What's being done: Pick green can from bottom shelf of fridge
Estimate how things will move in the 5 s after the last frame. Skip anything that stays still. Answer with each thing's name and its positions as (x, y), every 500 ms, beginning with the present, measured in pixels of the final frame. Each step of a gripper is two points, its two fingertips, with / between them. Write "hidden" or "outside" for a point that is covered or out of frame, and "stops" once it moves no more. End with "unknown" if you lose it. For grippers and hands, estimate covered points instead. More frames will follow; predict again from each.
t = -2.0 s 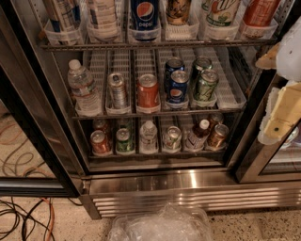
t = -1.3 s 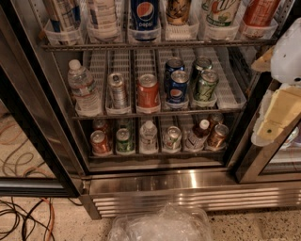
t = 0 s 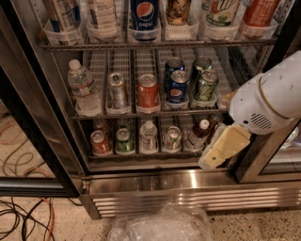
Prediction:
robot gripper with yellow fingers: (202, 167)/(219, 102) (174, 174)/(199, 117) (142, 183)/(179, 134) (125, 187)/(168, 148) (125, 182)/(170, 145) (117, 185)/(164, 149) (103, 195)/(152, 163) (100, 194)/(152, 167) (98, 185)/(150, 164) (95, 173)/(147, 156) (93, 169)/(145, 153)

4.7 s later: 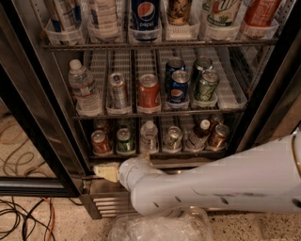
robot gripper with yellow fingers: (94, 169)/(146, 153) (93, 169)/(144, 153) (88, 175)/(138, 162) (85, 179)/(134, 170) (87, 172)/(135, 170) (88, 170)/(135, 170) (95, 163)/(136, 166) (103, 156)/(138, 159) (108, 152)/(138, 154) (111, 149)/(140, 150) (113, 146)/(141, 147)

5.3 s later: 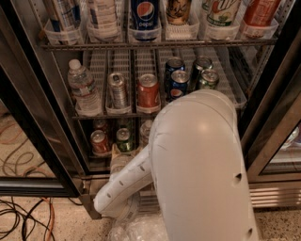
robot gripper with yellow fingers: (114, 144)/(142, 145) (115, 144)/(142, 145) (114, 144)/(142, 145) (114, 141)/(140, 143) (115, 137)/(137, 138) (116, 135)/(135, 135) (117, 135)/(135, 135) (119, 134)/(139, 135) (119, 134)/(139, 135) (117, 133)/(138, 135) (113, 137)/(135, 138)

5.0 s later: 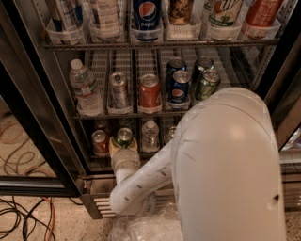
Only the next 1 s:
green soda can: (124, 141) (125, 145) (130, 150)
robot gripper with yellow fingers: (113, 137)/(135, 138) (112, 142)/(136, 143) (115, 148)/(141, 150)

